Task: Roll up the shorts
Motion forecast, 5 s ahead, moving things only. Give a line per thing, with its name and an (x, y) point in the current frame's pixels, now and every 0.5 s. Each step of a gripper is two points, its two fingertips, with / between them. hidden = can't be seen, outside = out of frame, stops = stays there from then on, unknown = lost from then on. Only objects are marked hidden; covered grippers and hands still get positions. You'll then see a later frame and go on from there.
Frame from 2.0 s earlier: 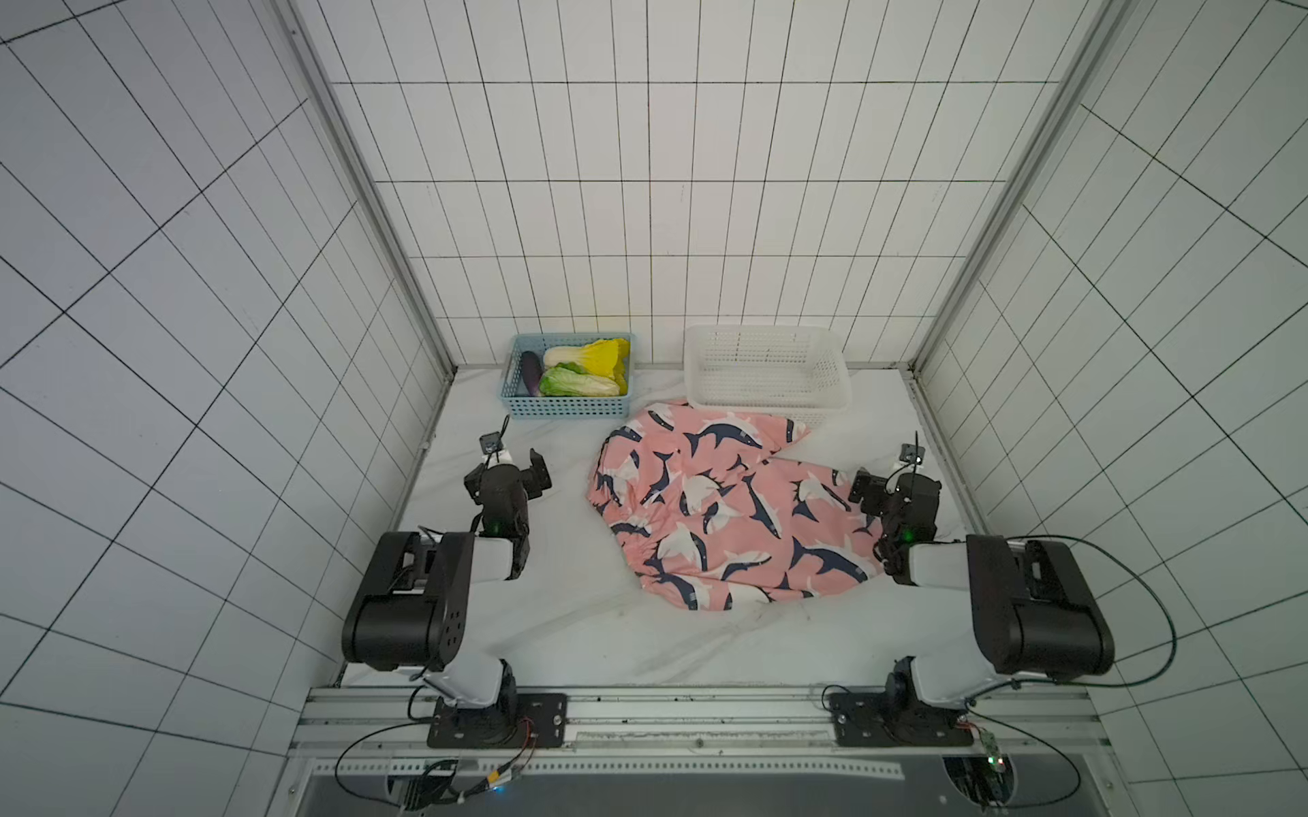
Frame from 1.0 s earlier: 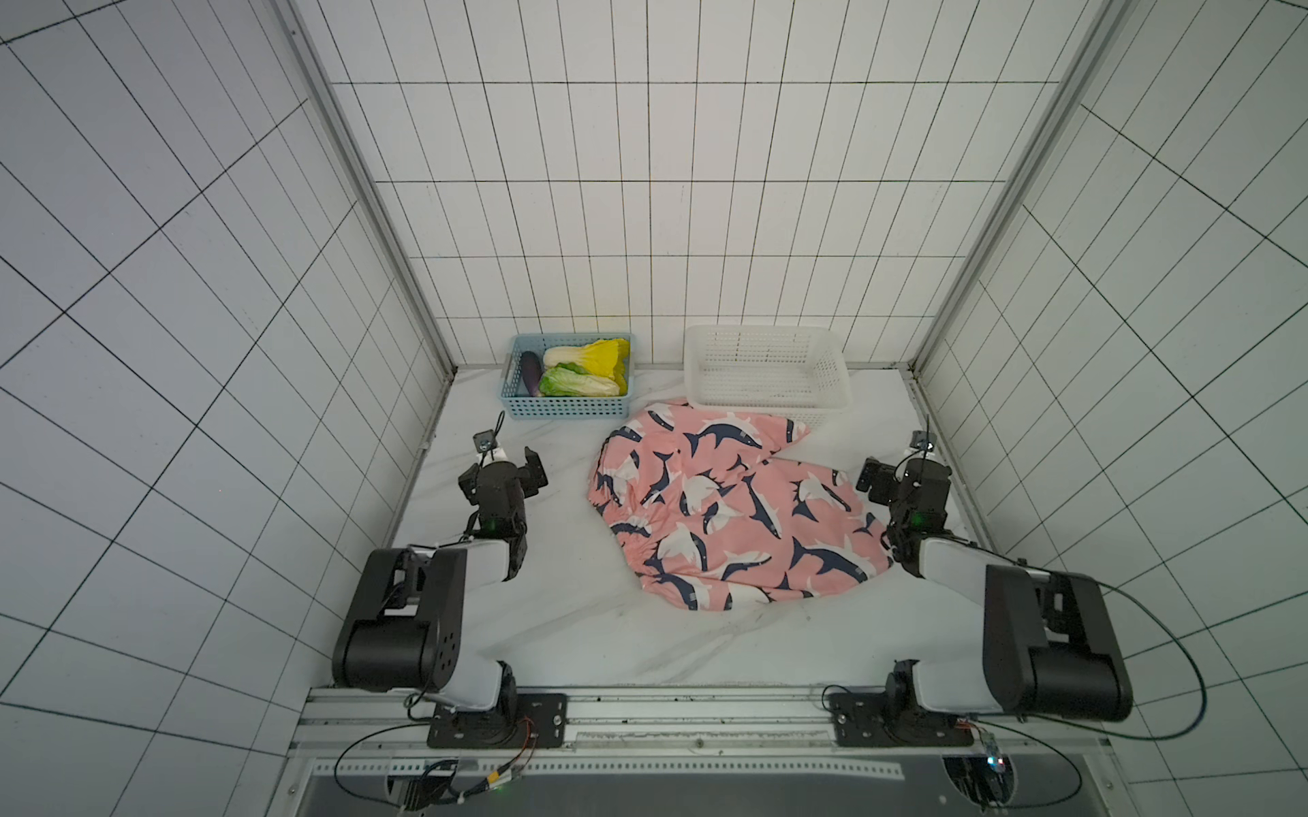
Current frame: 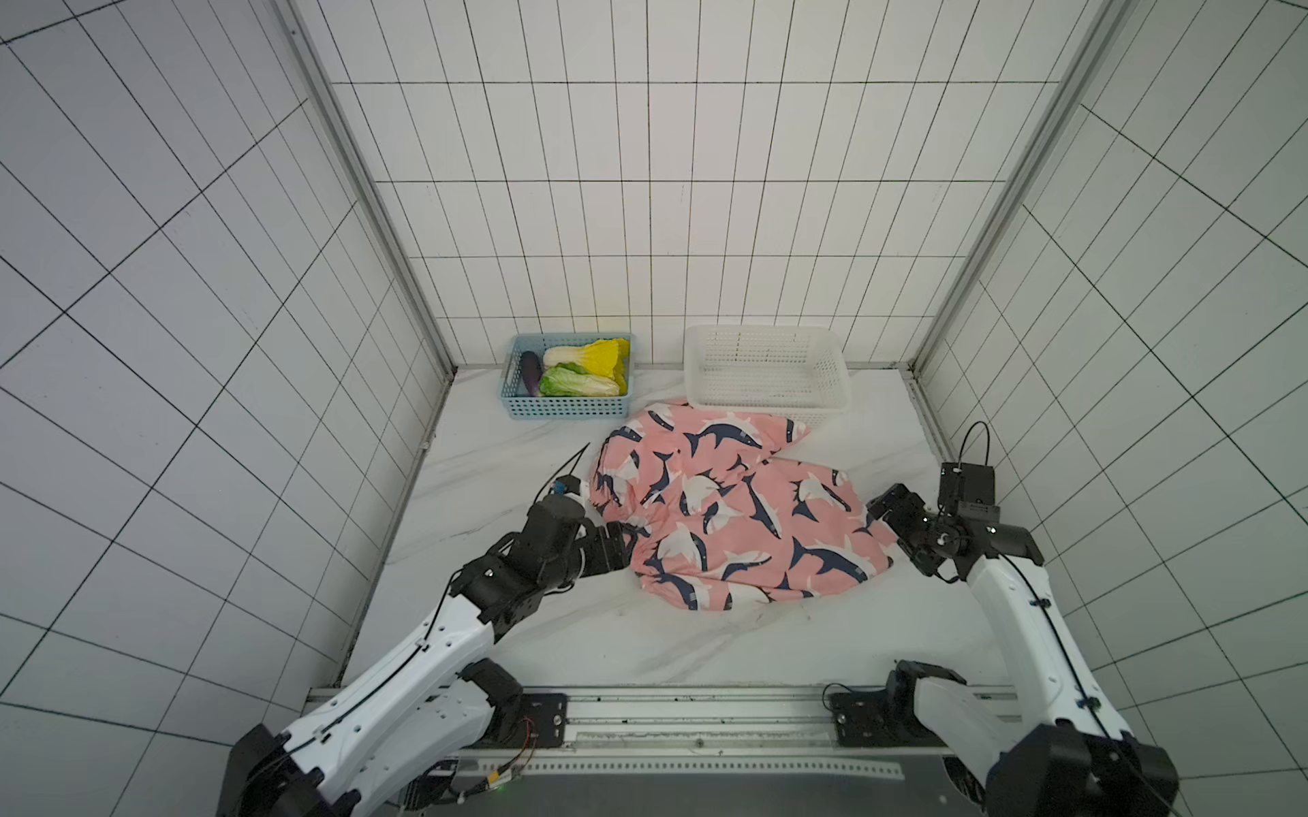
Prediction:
pink shark-print shorts: (730, 511) (730, 511) (730, 511) (730, 511) (726, 507) (726, 509) (731, 496) (711, 455) (701, 403) (725, 507) (712, 517)
robot's left gripper: (594, 543)/(634, 534) (607, 593)/(647, 591) (643, 590)/(682, 601) (665, 574)/(689, 584) (666, 571)/(679, 577) (667, 583)/(669, 584) (659, 513)/(661, 514) (607, 410)/(609, 410) (601, 384)/(603, 385) (656, 558)/(657, 558) (622, 574)/(624, 574)
robot's right gripper: (867, 503)/(900, 540) (863, 526)/(891, 557) (867, 529)/(894, 563) (869, 538)/(896, 573) (869, 549)/(883, 572) (866, 558)/(866, 558) (889, 474)/(889, 474) (873, 360)/(873, 360) (916, 285)/(916, 285) (911, 439)/(911, 439) (808, 413)/(809, 413)

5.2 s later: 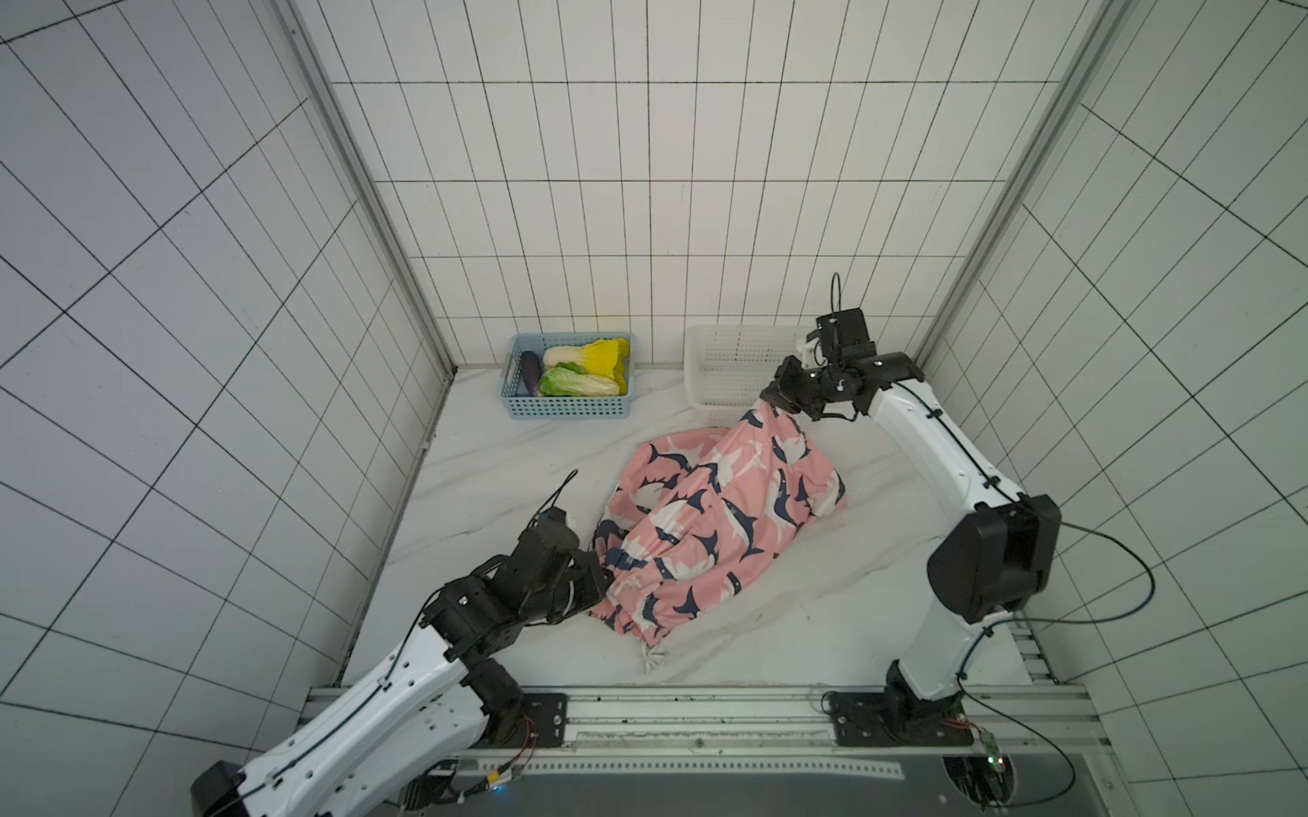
pink shark-print shorts: (707, 521) (687, 519) (674, 535) (674, 535) (674, 535) (674, 535) (674, 535) (672, 536) (666, 526) (664, 503) (666, 500)
white plastic basket: (766, 368) (766, 368) (766, 368) (766, 368) (766, 368) (799, 376) (820, 384) stops
robot's left gripper: (610, 581)/(611, 580) (577, 588)/(578, 586) (533, 592)/(567, 566) (570, 561)/(611, 550) (564, 575)/(605, 564) (562, 575)/(602, 561) (550, 579)/(589, 562) (556, 604)/(580, 594) (578, 592)/(590, 588) (597, 577)/(620, 567) (565, 576)/(605, 552)
robot's right gripper: (766, 391)/(766, 392) (702, 393)/(702, 393) (733, 358)/(752, 365) (763, 387)/(784, 395) (823, 375)/(840, 387) (876, 377)/(893, 392) (811, 370)/(828, 382) (770, 490)/(781, 494) (740, 525)/(741, 525) (731, 460)/(738, 461) (723, 513)/(723, 513)

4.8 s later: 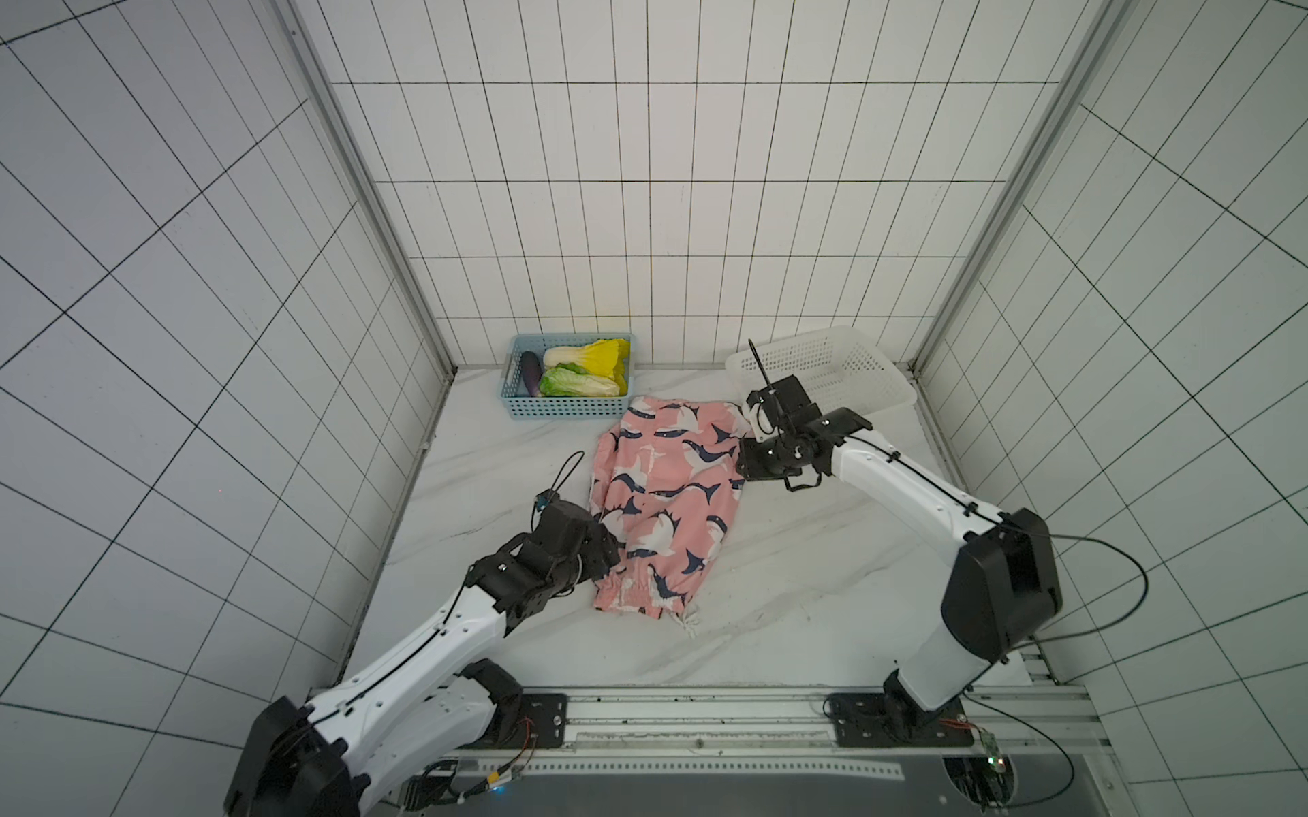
robot's left gripper: (577, 561)/(615, 542) (572, 594)/(607, 569) (584, 590)/(617, 566) (600, 572)/(632, 550) (624, 554)/(625, 554) (623, 545)/(624, 545) (624, 543)/(625, 542) (625, 544)/(626, 543) (620, 546)/(621, 545) (582, 552)/(607, 529) (576, 580)/(600, 557)
robot's right gripper: (735, 469)/(745, 468) (679, 556)/(680, 555) (679, 580)/(679, 580) (687, 566)/(687, 566) (688, 563)/(688, 563) (682, 567)/(707, 542) (653, 614)/(669, 570) (648, 576)/(667, 545) (667, 567)/(668, 565) (658, 608)/(659, 605) (652, 593)/(653, 592)

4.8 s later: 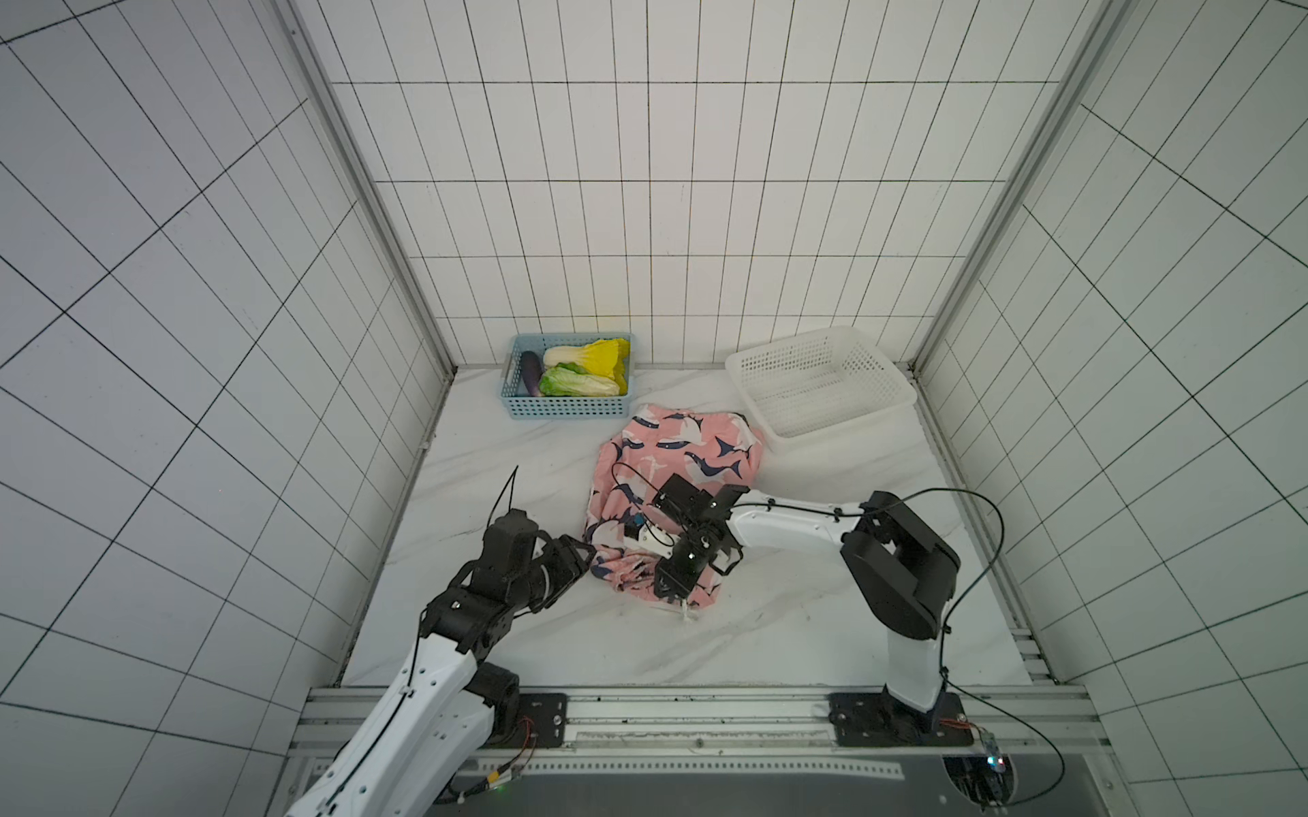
robot's left gripper: (573, 571)/(594, 550) (590, 584)/(613, 566) (603, 573)/(617, 566) (598, 587)/(618, 578) (596, 571)/(624, 562) (600, 553)/(629, 543) (620, 537)/(621, 536) stops
robot's right gripper: (655, 596)/(656, 594) (655, 591)/(656, 590) (654, 585)/(655, 585) (654, 580)/(655, 580) (654, 580)/(655, 580) (652, 581)/(653, 581) (651, 580)/(652, 579) (670, 557)/(680, 553) (690, 566)/(701, 559) (663, 594)/(686, 544) (650, 601)/(669, 551)

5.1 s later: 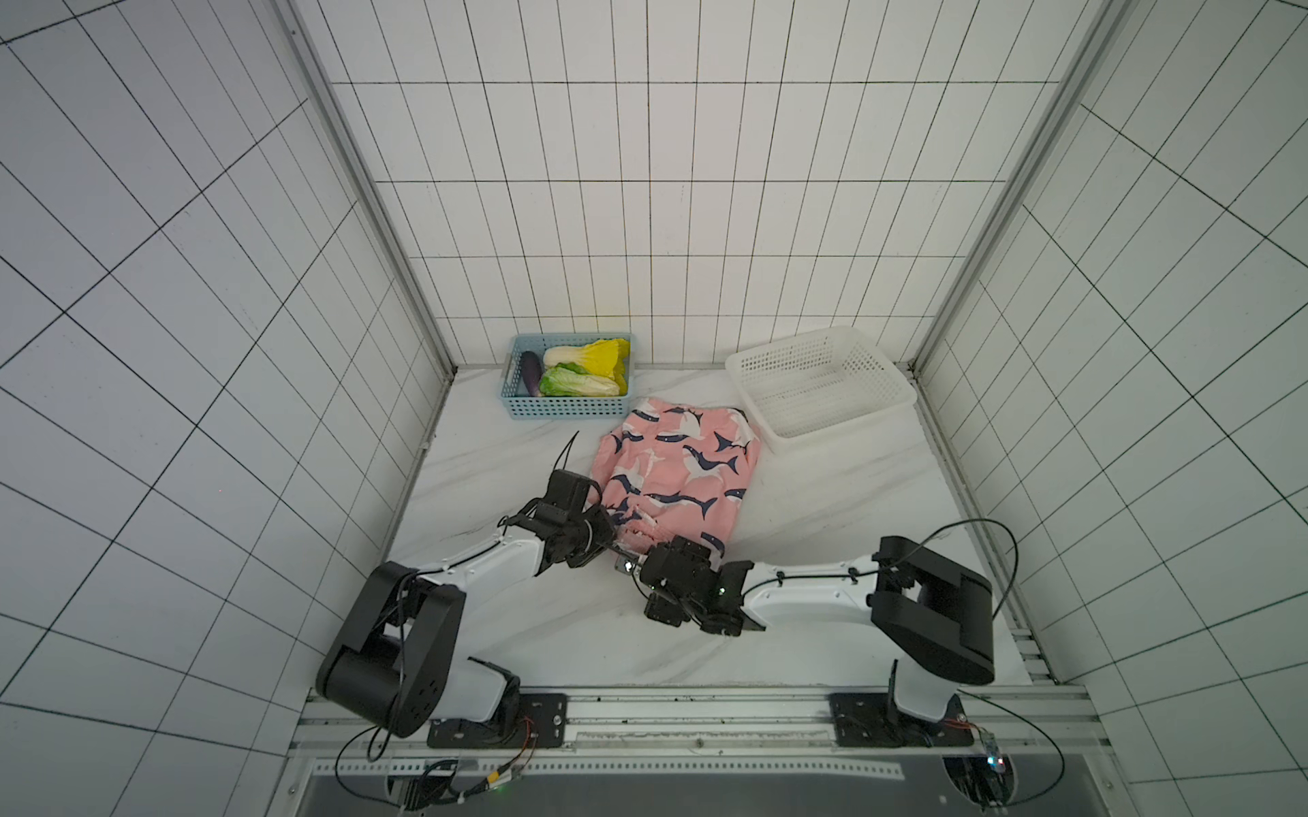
robot's left gripper: (613, 536)/(614, 535) (616, 533)/(617, 532) (574, 516)/(596, 497) (573, 562)/(596, 541) (593, 547)/(616, 528) (609, 522)/(629, 506) (620, 512)/(621, 511) stops
robot's right gripper: (652, 595)/(671, 548) (662, 563)/(663, 560) (656, 576)/(657, 573) (652, 572)/(654, 571) (649, 563)/(650, 563) (649, 560)/(650, 560) (656, 554)/(664, 553) (686, 573)/(700, 565) (690, 566)/(708, 548) (644, 584)/(657, 553) (643, 572)/(655, 545)

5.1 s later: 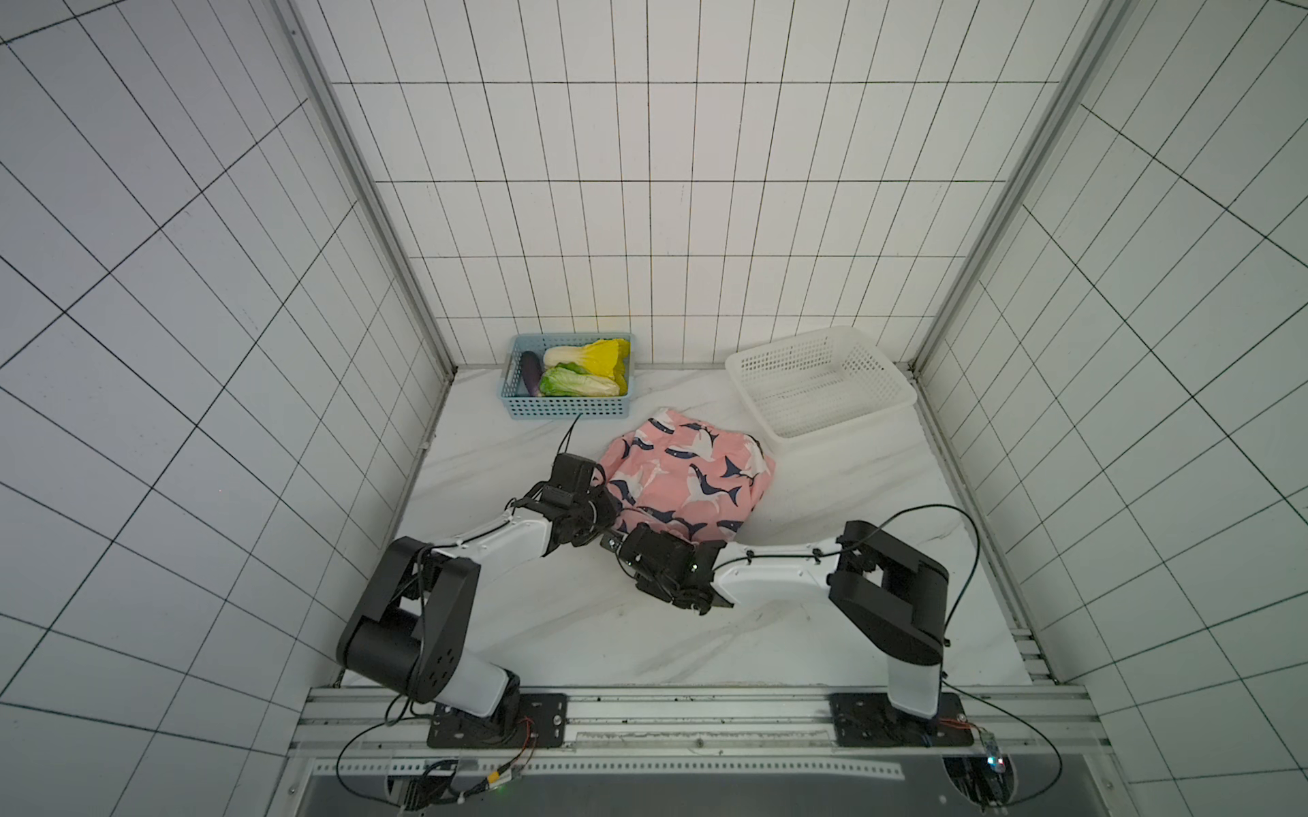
pink shark-print shorts: (685, 490) (685, 492) (672, 517) stops
robot's left gripper: (614, 515)/(615, 514) (584, 512)/(607, 491) (567, 535)/(592, 515) (587, 528)/(611, 508) (602, 529)/(625, 510) (614, 521)/(628, 508) (582, 531)/(611, 505) (611, 515)/(637, 495) (635, 509)/(637, 508) (613, 522)/(615, 520) (607, 525)/(609, 524)
robot's right gripper: (646, 564)/(654, 546) (650, 555)/(651, 552) (638, 559)/(639, 558) (648, 558)/(649, 557) (650, 555)/(652, 555) (652, 554)/(653, 554) (652, 554)/(653, 554) (651, 556)/(652, 556) (652, 556)/(653, 556) (669, 563)/(687, 547) (635, 601)/(660, 554)

